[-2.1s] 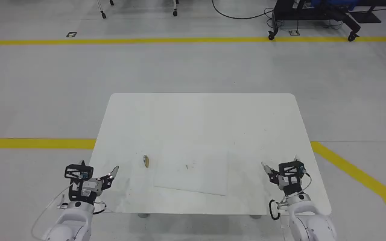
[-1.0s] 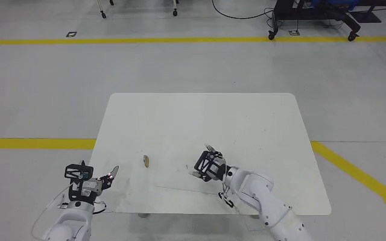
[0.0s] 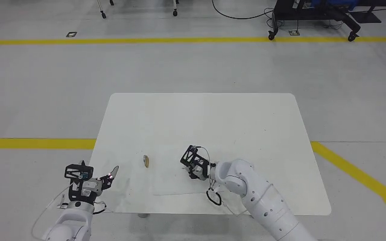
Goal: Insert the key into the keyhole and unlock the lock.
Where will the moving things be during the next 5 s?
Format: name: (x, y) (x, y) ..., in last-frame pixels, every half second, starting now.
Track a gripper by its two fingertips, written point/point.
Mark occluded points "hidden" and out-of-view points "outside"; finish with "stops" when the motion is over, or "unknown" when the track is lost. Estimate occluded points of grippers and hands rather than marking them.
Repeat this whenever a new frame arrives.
small silver key: (186, 168) (197, 155) (201, 157) (194, 160) (185, 162) (178, 171) (174, 174) (173, 172) (175, 168) (182, 162) (194, 156)
robot's left gripper: (81, 163)/(120, 168) (81, 163)/(120, 168) (83, 162)/(122, 168) (138, 170)/(143, 192) (161, 177)/(157, 196) (169, 171)/(171, 182) (171, 174)/(171, 174) (170, 172)/(170, 172) (169, 171)/(169, 171) (141, 158)/(144, 165) (108, 161)/(140, 163)
robot's right gripper: (184, 167)/(184, 167) (201, 149)/(201, 149) (203, 155)/(203, 154) (193, 161)/(193, 161) (187, 163)/(187, 163) (176, 171)/(176, 171) (175, 172)/(175, 171) (177, 177)/(176, 167) (173, 173)/(173, 173) (184, 162)/(184, 161) (196, 156)/(196, 156)

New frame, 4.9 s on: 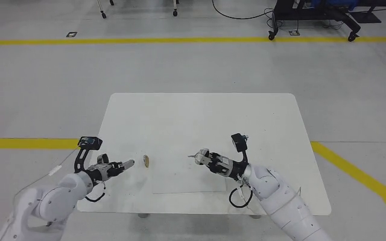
small silver key: (194, 156) (194, 156) (194, 156) (194, 156) (193, 156) (193, 156) (179, 167) (174, 167) (173, 163) (178, 155) (192, 137)
brass padlock: (146, 161) (146, 161) (146, 161) (153, 158) (160, 157) (168, 162) (174, 153) (173, 149) (171, 149) (173, 148) (174, 150)
robot's left gripper: (106, 160)/(135, 162) (128, 160)/(155, 161) (139, 158)/(152, 158) (144, 158)/(148, 158) (160, 155)/(160, 155) (168, 160)/(168, 160) (167, 145)/(167, 145) (171, 147)/(171, 147) (168, 147)/(168, 147) (170, 151)/(170, 151) (175, 151)/(175, 151)
robot's right gripper: (196, 156)/(196, 156) (196, 156)/(196, 156) (196, 156)/(196, 156) (196, 156)/(196, 156) (196, 156)/(196, 156) (196, 156)/(196, 156) (177, 173)/(177, 173) (176, 163)/(176, 163) (171, 170)/(171, 170) (174, 162)/(174, 162) (197, 133)/(197, 133)

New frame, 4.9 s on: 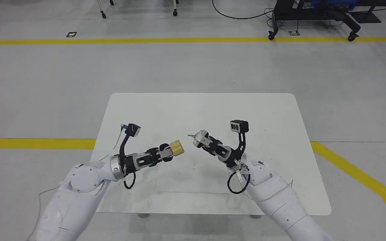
small silver key: (193, 136) (182, 141) (179, 144) (192, 147) (204, 149) (204, 150) (203, 156) (199, 163) (195, 168) stops
brass padlock: (174, 149) (174, 154) (173, 157) (174, 156) (173, 151) (175, 149) (180, 152) (185, 157) (189, 162) stops
robot's left gripper: (173, 150)/(173, 150) (178, 149)/(178, 149) (178, 148)/(178, 148) (179, 150)/(179, 150) (182, 146)/(181, 146) (184, 143)/(184, 143) (186, 145)/(185, 145) (194, 157)/(194, 157) stops
robot's right gripper: (196, 135)/(196, 135) (186, 136)/(186, 136) (173, 148)/(173, 148) (204, 145)/(204, 144) (209, 150)/(209, 150) (201, 155)/(201, 155) (205, 155)/(205, 154) (197, 160)/(197, 160) (196, 170)/(195, 170) (194, 172)/(194, 171) (192, 172)/(192, 172)

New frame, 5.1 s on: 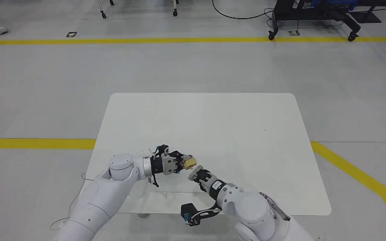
small silver key: (193, 169) (193, 169) (192, 167) (192, 166) (191, 159) (191, 161) (193, 164) (191, 163) (187, 156) (185, 147) (188, 149)
brass padlock: (189, 162) (189, 162) (189, 162) (189, 161) (187, 152) (186, 149) (188, 153) (187, 154) (182, 148) (178, 141) (181, 143)
robot's left gripper: (195, 159)/(194, 159) (195, 159)/(195, 159) (195, 160)/(195, 160) (195, 160)/(195, 160) (191, 148)/(191, 148) (189, 143)/(189, 143) (191, 146)/(191, 146) (188, 145)/(188, 145) (183, 140)/(183, 140) stops
robot's right gripper: (192, 172)/(192, 172) (192, 171)/(192, 171) (193, 169)/(193, 169) (194, 168)/(192, 164) (205, 180)/(196, 155) (203, 169)/(203, 168) (193, 171)/(193, 171) (191, 170)/(191, 169) (196, 185)/(191, 154) (192, 167)/(191, 148) (188, 155)/(188, 149)

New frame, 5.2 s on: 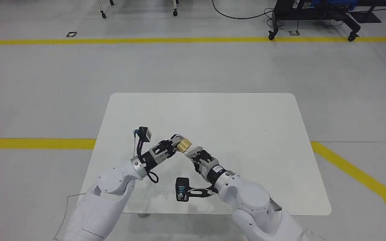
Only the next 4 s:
small silver key: (189, 150) (190, 150) (192, 150) (193, 150) (192, 171) (191, 181) (189, 184) stops
brass padlock: (182, 143) (182, 144) (182, 144) (182, 144) (186, 163) (189, 173) stops
robot's left gripper: (183, 138)/(183, 137) (184, 138)/(184, 137) (182, 137)/(182, 137) (181, 137)/(181, 137) (184, 148)/(184, 148) (186, 170)/(188, 170) (164, 157)/(184, 155) (82, 148)/(113, 154) (53, 146)/(88, 145)
robot's right gripper: (189, 153)/(189, 149) (186, 152)/(186, 151) (188, 150)/(189, 150) (193, 151)/(193, 151) (212, 167)/(232, 136) (214, 169)/(237, 134) (214, 169)/(237, 134) (241, 148)/(275, 122) (285, 144)/(316, 129)

